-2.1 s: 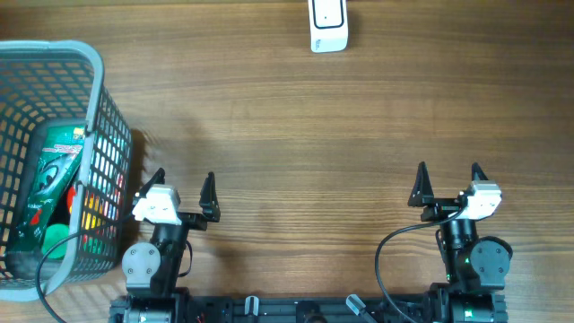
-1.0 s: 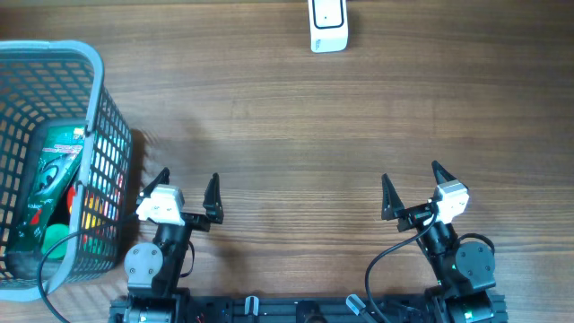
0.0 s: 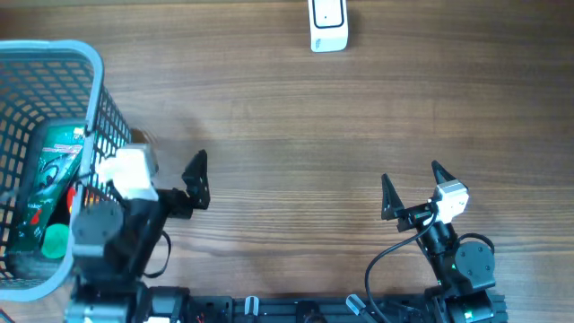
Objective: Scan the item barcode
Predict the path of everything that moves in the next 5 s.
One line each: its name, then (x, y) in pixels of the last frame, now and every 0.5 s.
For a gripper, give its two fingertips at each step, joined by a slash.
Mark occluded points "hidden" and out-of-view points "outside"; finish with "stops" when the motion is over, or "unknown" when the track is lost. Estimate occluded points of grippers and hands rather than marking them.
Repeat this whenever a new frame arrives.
small jar with green lid: (56, 240) (56, 240) (56, 240) (56, 240) (56, 240) hidden hidden (20, 185) hidden hidden (271, 132)
robot's left gripper: (151, 150)/(202, 152) (158, 142)/(208, 143) (4, 145)/(29, 80) (7, 220)/(2, 160) (53, 264)/(34, 224) (80, 270)/(64, 234) (82, 272)/(73, 247) (8, 235)/outside (77, 119)/(78, 78) (215, 102)/(242, 77) (262, 131)/(287, 118)

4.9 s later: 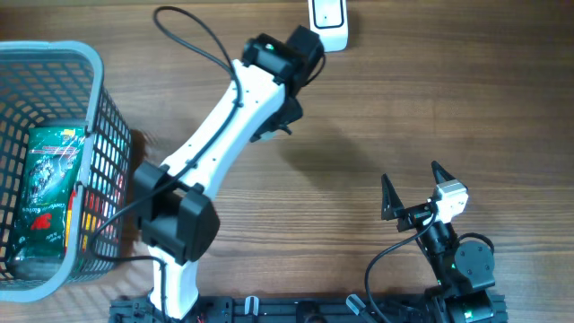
grey plastic basket: (52, 169) (52, 169) (52, 169) (52, 169) (52, 169) (57, 170) (70, 175) (78, 178) stops
small jar with green lid: (268, 129) (281, 143) (276, 135) stops
red sauce bottle with yellow label: (81, 221) (81, 221) (81, 221) (81, 221) (82, 221) (91, 221) (111, 223) (115, 207) (96, 164) (155, 139) (252, 144)
green 3M glove package: (47, 193) (47, 193) (47, 193) (47, 193) (47, 193) (57, 192) (82, 189) (97, 187) (98, 189) hidden (99, 190)
small red and white packet: (100, 215) (100, 215) (100, 215) (100, 215) (100, 215) (107, 220) (123, 230) (133, 237) (133, 238) hidden hidden
pale teal wipes pack: (104, 163) (104, 163) (104, 163) (104, 163) (104, 163) (115, 167) (142, 175) (158, 180) stops
robot's left gripper: (251, 132)/(277, 119) (269, 150)/(296, 136) (235, 127)/(280, 105) outside (64, 242)/(42, 204) (94, 251)/(75, 230) (96, 249)/(84, 238) (66, 233)/(54, 217) (34, 194)/(16, 175) (128, 133)/(127, 112) (225, 127)/(239, 111)

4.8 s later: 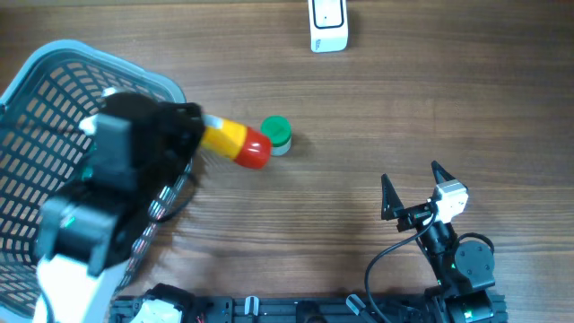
red sauce bottle with yellow label: (224, 137) (294, 154) hidden hidden (321, 167) stops
robot's left gripper: (188, 129)/(198, 110) (264, 125)/(281, 116) (292, 109)/(310, 102) (307, 140)/(325, 138) (309, 143)/(330, 141) (303, 148)/(340, 145) (215, 82)/(267, 64) (55, 179)/(57, 123) (109, 231)/(110, 186) (129, 226)/(121, 184) (125, 227)/(115, 188)

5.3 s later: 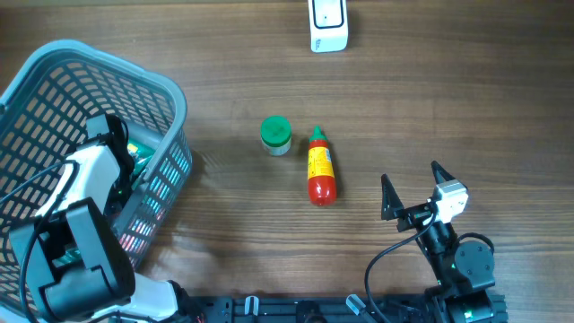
grey plastic basket: (79, 179) (79, 179) (79, 179) (79, 179) (77, 178) (72, 178) (54, 177) stops
green 3M glove package: (98, 199) (93, 182) (84, 146) (86, 117) (161, 141) (217, 158) (161, 138) (167, 136) (225, 153) (242, 169) (243, 173)
small red and white packet: (133, 239) (133, 239) (133, 239) (133, 239) hidden hidden hidden hidden (100, 228) hidden hidden
pale teal wipes pack: (160, 181) (160, 181) (160, 181) (160, 181) hidden hidden (111, 172) (107, 171) (106, 171) (107, 170) hidden
robot's left gripper: (114, 217)/(106, 198) (86, 207)/(86, 207) (38, 174)/(38, 173) (62, 122)/(62, 121) (211, 116)/(212, 116) (193, 140)/(194, 140) (135, 129)/(135, 128) (144, 124)/(144, 124) (208, 140)/(208, 140) (228, 174)/(271, 167) (209, 130)/(260, 121)

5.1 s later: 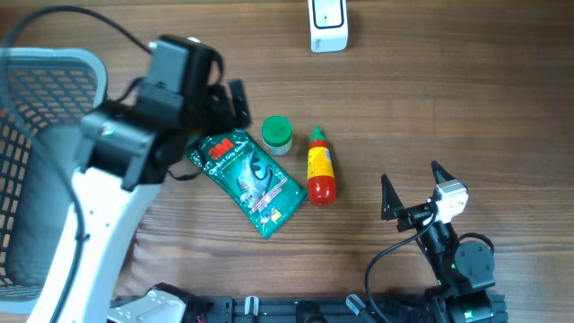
small red and white packet: hidden (100, 228) (100, 228) (100, 228) (100, 228) (100, 228) (98, 226) (97, 225) hidden hidden (49, 135)
robot's left gripper: (182, 113)/(237, 100) (9, 204)/(23, 141) (52, 242)/(68, 194) (90, 248)/(105, 205) (90, 248)/(106, 205) (96, 247)/(111, 205) (97, 242)/(111, 200) (100, 237)/(112, 195) (106, 234)/(111, 221) (60, 209)/(64, 192) (70, 151)/(76, 133)

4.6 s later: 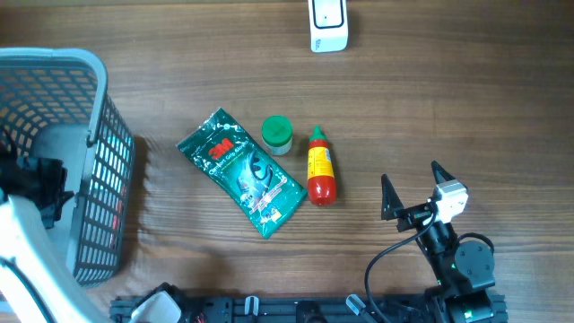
small red and white packet: hidden (49, 135) hidden hidden hidden (300, 160) stops
pale teal wipes pack: (108, 170) (108, 170) (108, 170) (108, 170) (108, 170) (108, 170) (108, 170) (108, 170) (105, 169) (77, 147) (84, 119)
robot's left gripper: (54, 203)/(58, 184) (78, 139)/(84, 122) (191, 134)/(205, 125) (272, 175)/(288, 173) (276, 179)/(308, 178) (240, 129)/(293, 127) outside/(0, 107) (50, 187)/(65, 151) (99, 200)/(109, 170) (101, 179)/(101, 179) (59, 148)/(59, 148)

